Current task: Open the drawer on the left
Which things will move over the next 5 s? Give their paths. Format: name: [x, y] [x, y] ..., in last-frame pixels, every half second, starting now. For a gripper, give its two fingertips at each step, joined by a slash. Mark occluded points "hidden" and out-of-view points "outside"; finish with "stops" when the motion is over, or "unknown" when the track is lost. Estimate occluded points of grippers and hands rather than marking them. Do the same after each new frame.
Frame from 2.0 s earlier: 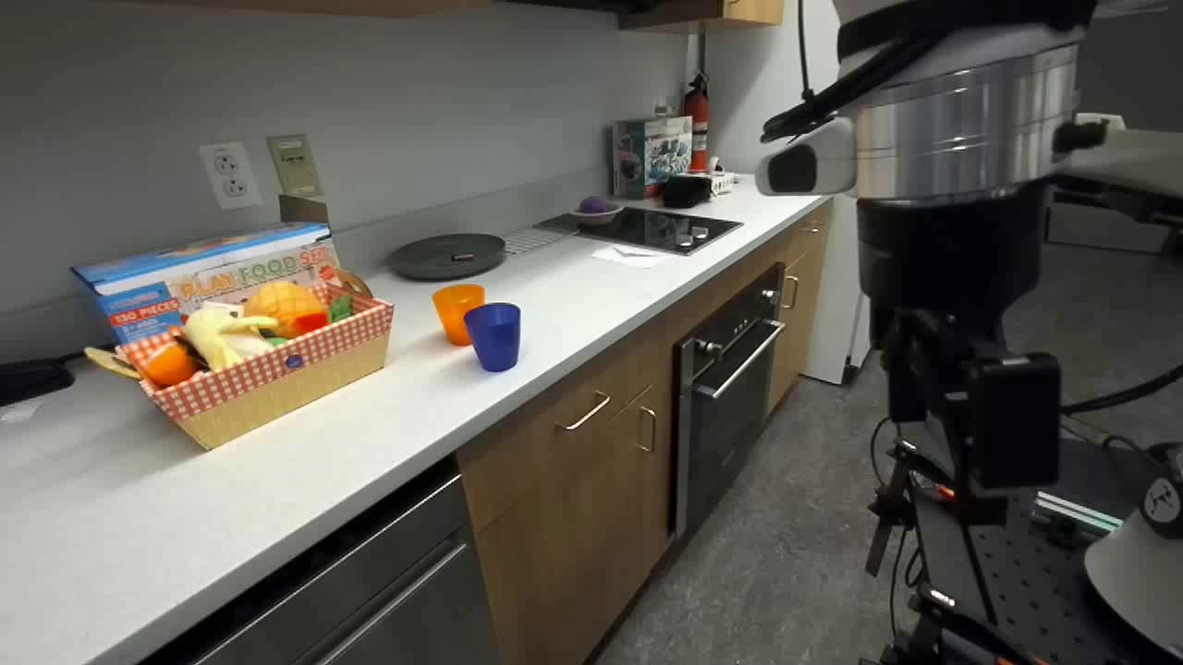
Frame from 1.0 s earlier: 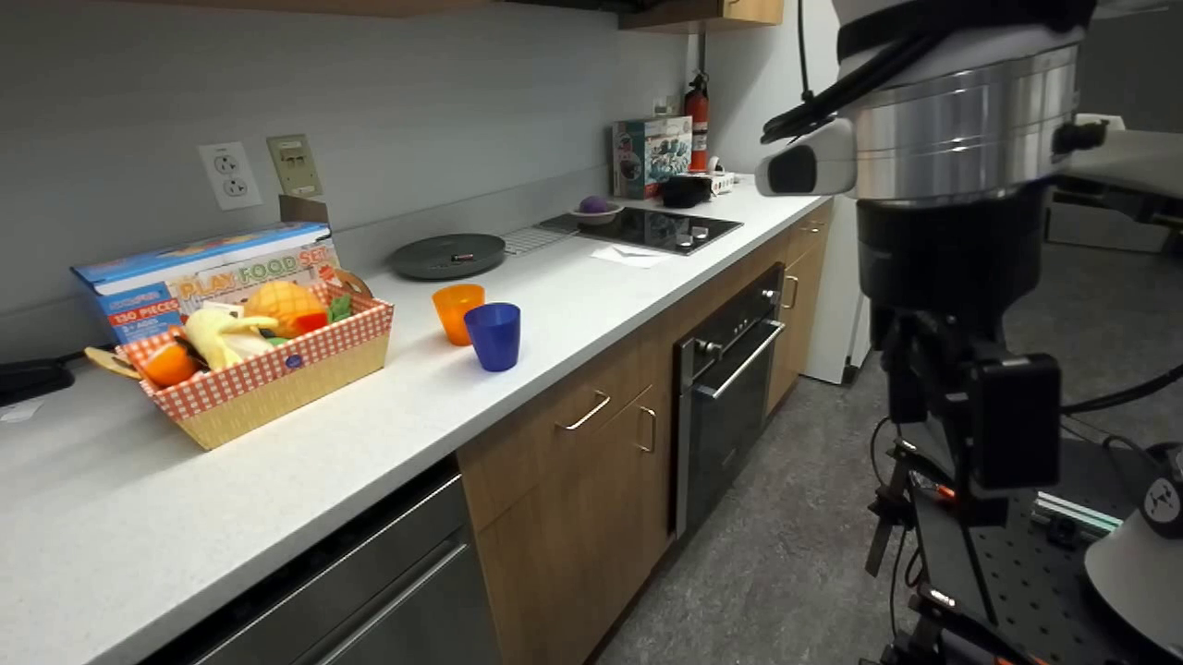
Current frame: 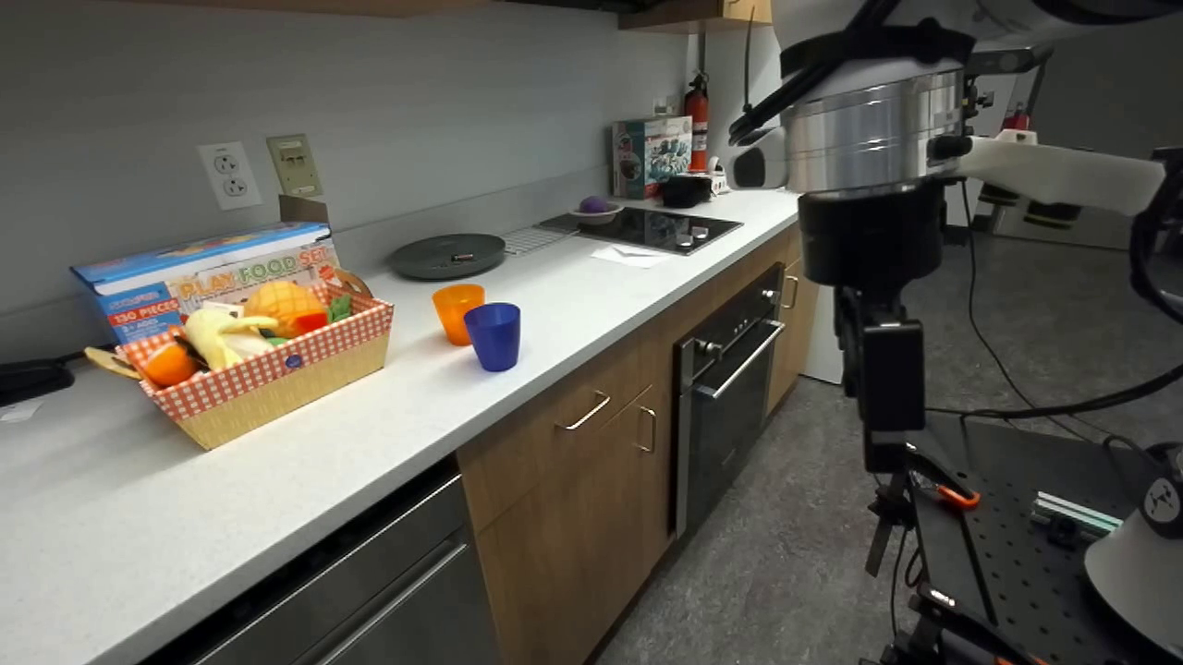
gripper: [857, 391]/[878, 459] [799, 360]/[788, 408] [723, 341]/[680, 367] [678, 358]/[621, 371] [688, 359]/[629, 360] [688, 359]/[629, 360] [690, 384]/[629, 378] [677, 410]/[620, 394] [657, 424]/[605, 401] [628, 427]/[580, 399] [638, 426]/[592, 398]

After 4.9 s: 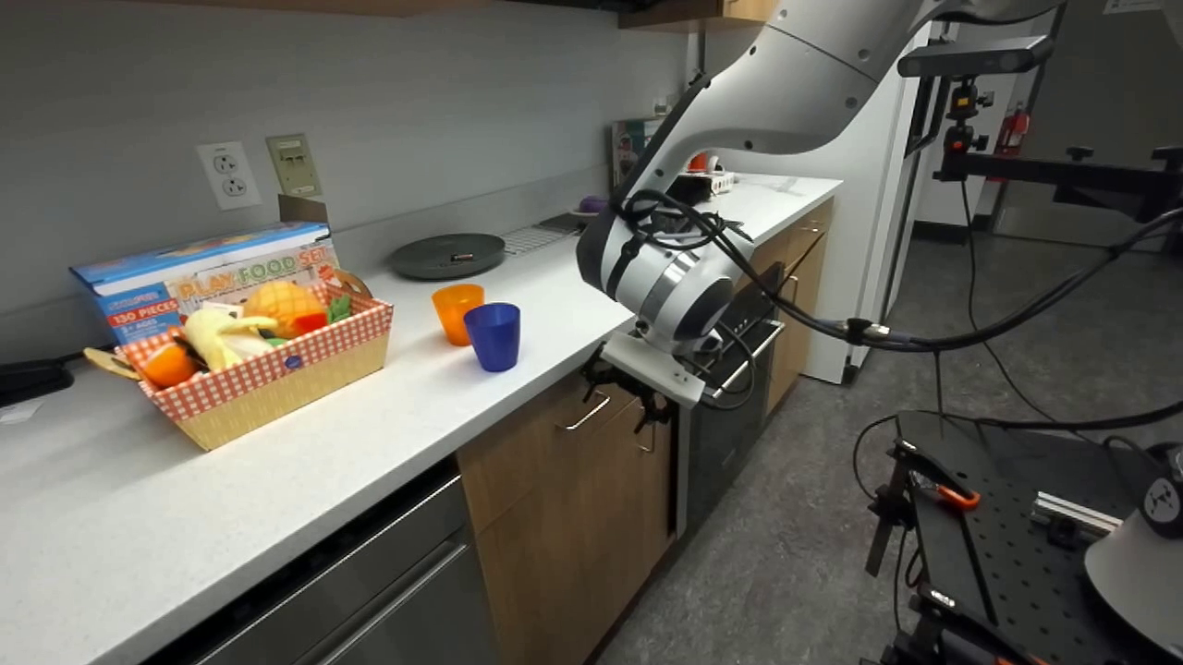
gripper: [636, 427]/[589, 400] [642, 436]/[598, 410] [639, 439]/[595, 412] [662, 452]/[616, 424] [670, 455]/[623, 426] [692, 403]/[644, 375] [694, 368]/[646, 336] [680, 376]/[631, 344] [660, 390]/[610, 360] [651, 397]/[602, 370] [650, 392]/[601, 367]

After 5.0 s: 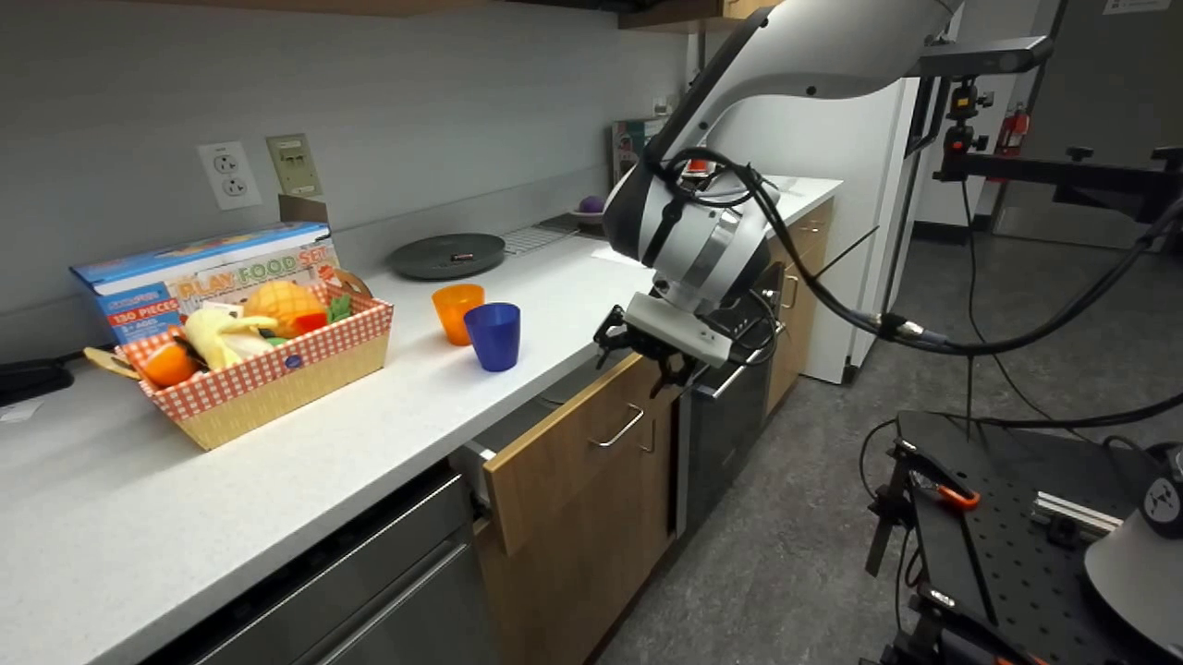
wooden drawer with metal handle: [573, 430] [576, 433] [591, 447] [628, 468] [649, 479] stops
stack of white plates: [567, 382] [574, 385] [610, 399] [670, 422] [704, 434] stops
gripper: [650, 392]/[601, 367] [658, 403]/[607, 380] [702, 425]/[645, 413] [782, 463]/[713, 460] [845, 439]/[768, 442] [855, 394]/[777, 394] [828, 342]/[748, 335] [820, 309]/[741, 297] stops

